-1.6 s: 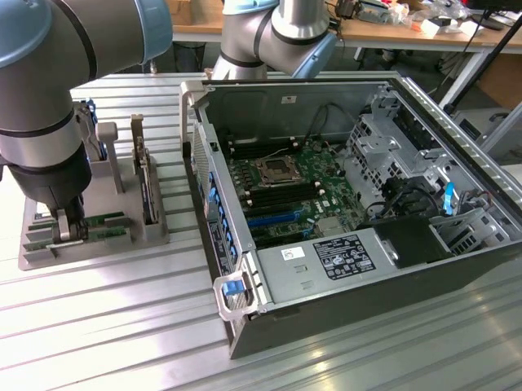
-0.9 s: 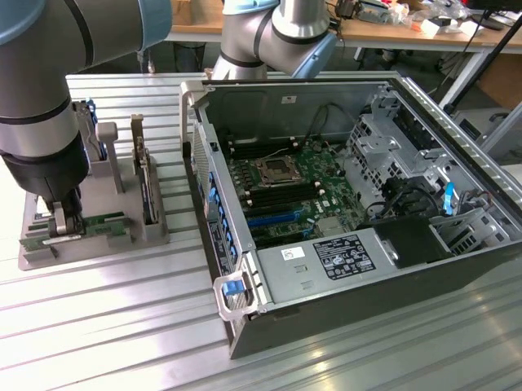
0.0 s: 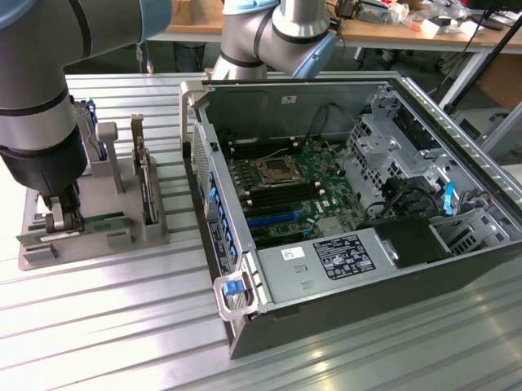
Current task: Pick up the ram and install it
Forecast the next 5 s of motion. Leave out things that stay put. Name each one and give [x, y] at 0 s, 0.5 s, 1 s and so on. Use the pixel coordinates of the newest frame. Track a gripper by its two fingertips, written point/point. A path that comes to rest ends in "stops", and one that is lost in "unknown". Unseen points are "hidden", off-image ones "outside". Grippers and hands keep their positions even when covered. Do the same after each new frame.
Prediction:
green RAM stick: [72, 232] [71, 231] [70, 229] [68, 226] [67, 224] [65, 221] [64, 218] [62, 214] [60, 211] [58, 208] [56, 204]
gripper: [75, 227]/[75, 228] [75, 226]/[75, 227] [74, 223]/[74, 224] [72, 220]/[72, 222] [70, 217]/[71, 218] [70, 215]/[70, 216] [68, 211]/[68, 213] [66, 207]/[66, 208] [64, 204]/[64, 205] [63, 200]/[63, 202] [61, 197]/[61, 198]

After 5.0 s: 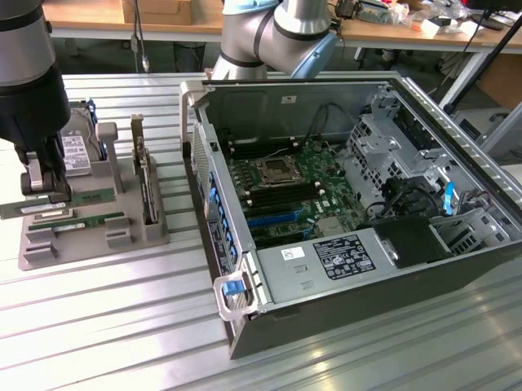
green RAM stick: [56, 204] [55, 202] [53, 199] [52, 195] [50, 191] [48, 187] [46, 184] [43, 178] [41, 172] [39, 167] [36, 161]
gripper: [61, 197]/[61, 198] [60, 194]/[60, 196] [58, 191]/[58, 192] [57, 187]/[57, 189] [54, 183]/[54, 184] [53, 179]/[53, 180] [51, 175]/[51, 177] [48, 170]/[48, 171] [46, 165]/[46, 166] [43, 158]/[43, 160] [41, 154]/[41, 155]

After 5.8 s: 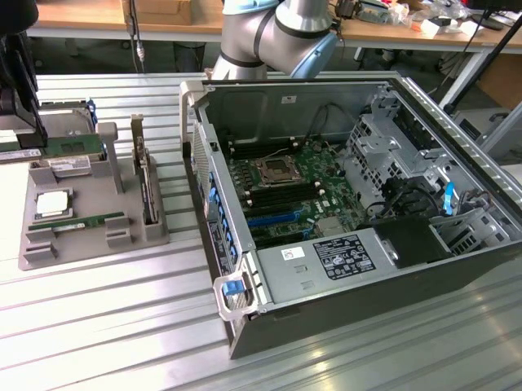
green RAM stick: [33, 152] [31, 146] [29, 140] [30, 139] [40, 138] [59, 137] [76, 136] [92, 135] [108, 135] [124, 134] [137, 133]
gripper: [35, 142]/[35, 143] [32, 136]/[32, 137] [29, 130]/[29, 131] [29, 129]/[29, 131] [38, 129]/[38, 130] [56, 128]/[56, 129] [78, 126]/[78, 128] [96, 125]/[96, 127] [109, 125]/[110, 126] [131, 124]/[131, 125] [140, 123]/[141, 125]

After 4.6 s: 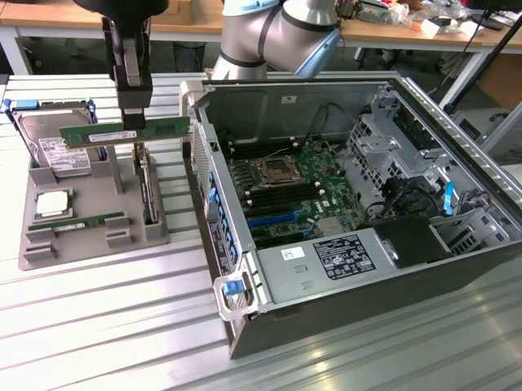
green RAM stick: [127, 134] [140, 133] [153, 132] [163, 131] [174, 131] [185, 130] [197, 130] [209, 129] [221, 128] [234, 128] [246, 127]
gripper: [133, 124]/[134, 125] [142, 123]/[143, 125] [159, 123]/[159, 124] [169, 122]/[170, 123] [179, 122]/[179, 123] [190, 121]/[191, 122] [203, 121]/[203, 122] [216, 120]/[217, 121] [228, 119]/[228, 121] [238, 119]/[239, 120] [251, 118]/[252, 119]

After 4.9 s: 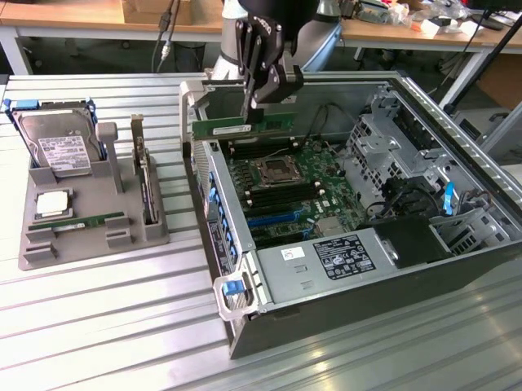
green RAM stick: [244, 127] [256, 126] [270, 126] [285, 126] [299, 125] [312, 124] [324, 124] [337, 123] [349, 123] [362, 122] [374, 122]
gripper: [248, 118]/[249, 120] [263, 118]/[264, 119] [279, 117]/[280, 118] [293, 117]/[294, 118] [304, 116]/[304, 117] [316, 116]/[317, 116] [330, 115]/[330, 116] [344, 114]/[345, 115] [356, 114]/[357, 115] [368, 113]/[369, 114] [379, 113]/[380, 114]

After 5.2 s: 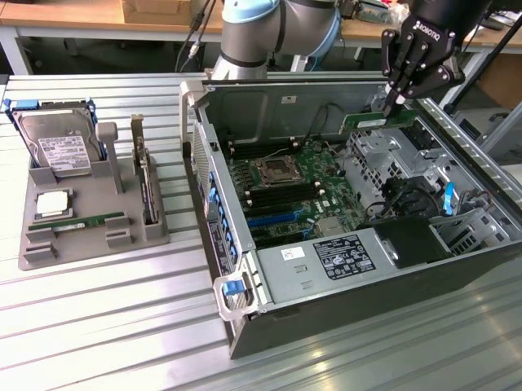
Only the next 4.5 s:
green RAM stick: [379, 121] [393, 121] [405, 120] [415, 120] [424, 120] [432, 119] [441, 119] [449, 119] [459, 119] [468, 118]
gripper: [385, 113]/[386, 113] [399, 112]/[400, 113] [410, 112]/[411, 112] [421, 111]/[422, 112] [431, 111]/[432, 112] [441, 111]/[442, 111] [451, 110]/[452, 111] [459, 110]/[461, 111] [468, 109]/[469, 110] [478, 109]/[480, 110]

